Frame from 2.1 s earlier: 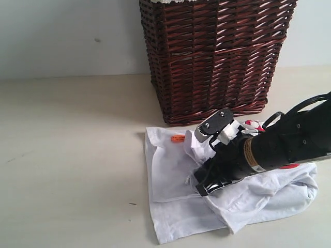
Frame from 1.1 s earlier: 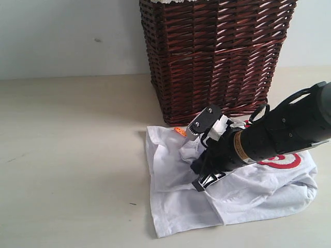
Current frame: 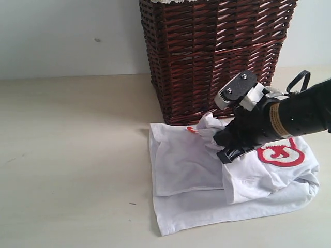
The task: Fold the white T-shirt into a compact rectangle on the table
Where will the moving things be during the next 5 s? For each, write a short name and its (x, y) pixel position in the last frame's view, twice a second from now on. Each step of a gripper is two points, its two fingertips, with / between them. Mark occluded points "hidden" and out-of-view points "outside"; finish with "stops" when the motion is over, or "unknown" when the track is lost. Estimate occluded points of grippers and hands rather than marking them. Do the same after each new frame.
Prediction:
white T-shirt with red lettering: (229, 173) (223, 173) (217, 173) (212, 173) (249, 167) (248, 170) (242, 173) (241, 173) (241, 174) (243, 174) (246, 174)
robot's right gripper: (214, 138)/(218, 134) (179, 122)/(182, 118) (185, 122)/(189, 119) (247, 118)/(252, 115) (296, 113)/(301, 111) (222, 97)/(226, 93) (185, 142)/(197, 134) (232, 128)/(244, 117) (261, 126)/(262, 126) (297, 169)/(297, 169) (259, 159)/(259, 159)

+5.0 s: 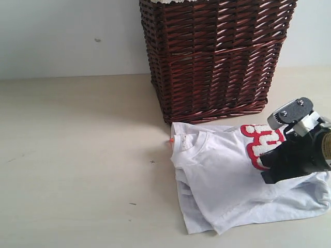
robot's right gripper: (259, 159)/(259, 159) outside outside outside outside outside outside outside outside stops

